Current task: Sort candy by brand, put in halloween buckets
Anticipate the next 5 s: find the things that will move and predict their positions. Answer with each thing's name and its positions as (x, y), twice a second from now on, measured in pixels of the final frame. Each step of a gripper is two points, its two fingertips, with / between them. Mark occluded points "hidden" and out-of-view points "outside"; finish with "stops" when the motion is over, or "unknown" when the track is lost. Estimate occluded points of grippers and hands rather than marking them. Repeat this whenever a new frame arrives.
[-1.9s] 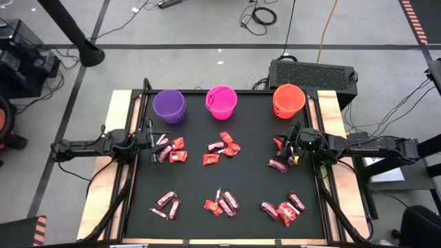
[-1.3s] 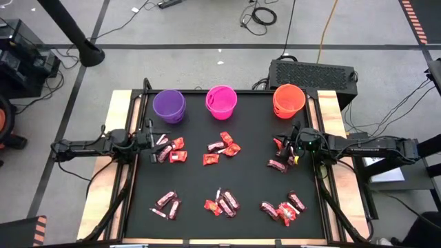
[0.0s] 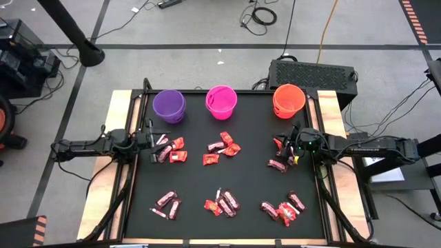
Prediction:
left gripper: (171, 132)/(170, 143) (171, 132)/(170, 143) (171, 132)/(170, 143) (171, 132)/(170, 143) (171, 132)/(170, 143) (171, 132)/(170, 143) (167, 128)/(167, 139) (170, 127)/(170, 138) (184, 130)/(185, 141) (220, 139)/(218, 150) (254, 154)/(251, 164)
right gripper: (274, 136)/(274, 138) (274, 136)/(274, 138) (274, 136)/(274, 138) (273, 136)/(274, 138) (273, 135)/(274, 138) (272, 133)/(272, 136) (271, 125)/(271, 127) (270, 129)/(271, 131) (264, 137)/(264, 139) (261, 141)/(261, 143) (260, 142)/(261, 144)

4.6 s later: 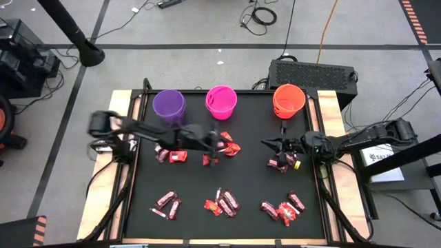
brown Hershey's candy bar: (277, 165) (277, 165) (279, 166) (281, 168) (283, 169) (284, 170) (284, 170) (285, 170) (286, 171) (287, 173) (272, 168)
left gripper: (228, 141)/(226, 152) (260, 158)/(257, 167) (274, 162)/(270, 171) (280, 163)/(275, 172) (282, 165)/(276, 173) (282, 165)/(277, 174) (283, 166)/(278, 175) (284, 167)/(279, 175) (285, 167)/(280, 175) (287, 169)/(283, 175) (274, 166)/(269, 170)
right gripper: (260, 141)/(261, 143) (260, 143)/(261, 145) (260, 142)/(261, 144) (260, 142)/(260, 144) (261, 140)/(261, 142) (262, 137)/(263, 139) (264, 134)/(264, 136) (268, 128)/(268, 131) (271, 125)/(272, 127) stops

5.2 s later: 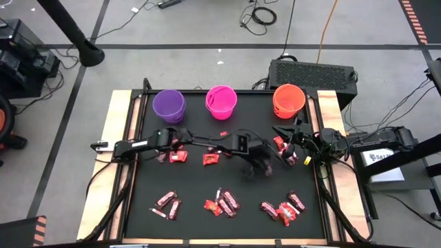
brown Hershey's candy bar: (266, 166) (223, 141) (181, 116) hidden hidden hidden hidden hidden (170, 107) stops
left gripper: (268, 165)/(263, 167) (226, 139)/(221, 142) (184, 114)/(178, 117) (168, 108)/(163, 112) (171, 114)/(166, 120) (173, 120)/(168, 127) (174, 129)/(169, 137) (173, 140)/(167, 147) (173, 151)/(166, 158) (173, 153)/(166, 159) (174, 149)/(167, 153)
right gripper: (271, 126)/(272, 128) (271, 126)/(272, 128) (271, 126)/(272, 128) (269, 127)/(270, 129) (267, 129)/(267, 131) (264, 131)/(265, 134) (263, 134)/(264, 136) (263, 136)/(264, 138) stops

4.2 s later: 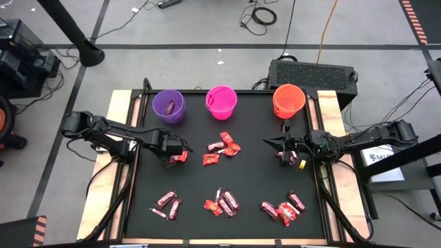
brown Hershey's candy bar: hidden hidden hidden (171, 147) hidden hidden hidden (168, 108) stops
left gripper: (172, 155)/(165, 162) (173, 151)/(167, 157) (174, 147)/(168, 151) (175, 139)/(169, 143) (175, 125)/(169, 130) (176, 112)/(169, 118) (174, 141)/(167, 149) (173, 181)/(165, 192) (171, 198)/(163, 208) (170, 196)/(162, 206) (168, 197)/(164, 204)

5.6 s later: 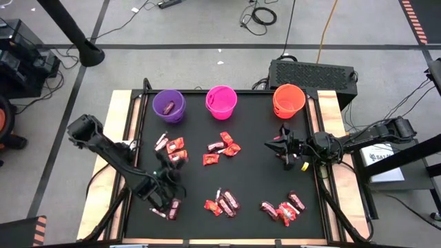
left gripper: (172, 189)/(167, 194) (170, 146)/(165, 152) (174, 117)/(169, 122) (177, 105)/(170, 111) (187, 116)/(179, 124) (202, 136)/(196, 146) (217, 157)/(211, 168) (228, 183)/(220, 193) (235, 199)/(226, 207) stops

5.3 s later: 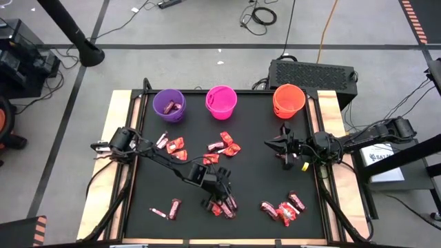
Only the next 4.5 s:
brown Hershey's candy bar: (230, 201) (232, 202) (234, 192) (206, 114) (172, 103) (168, 107) hidden hidden (167, 109) (167, 109)
left gripper: (234, 198)/(226, 204) (234, 199)/(228, 203) (236, 189)/(230, 194) (206, 111)/(204, 117) (174, 101)/(170, 105) (176, 103)/(165, 111) (196, 124)/(189, 132) (204, 145)/(197, 154) (213, 155)/(207, 164) (219, 146)/(215, 156)

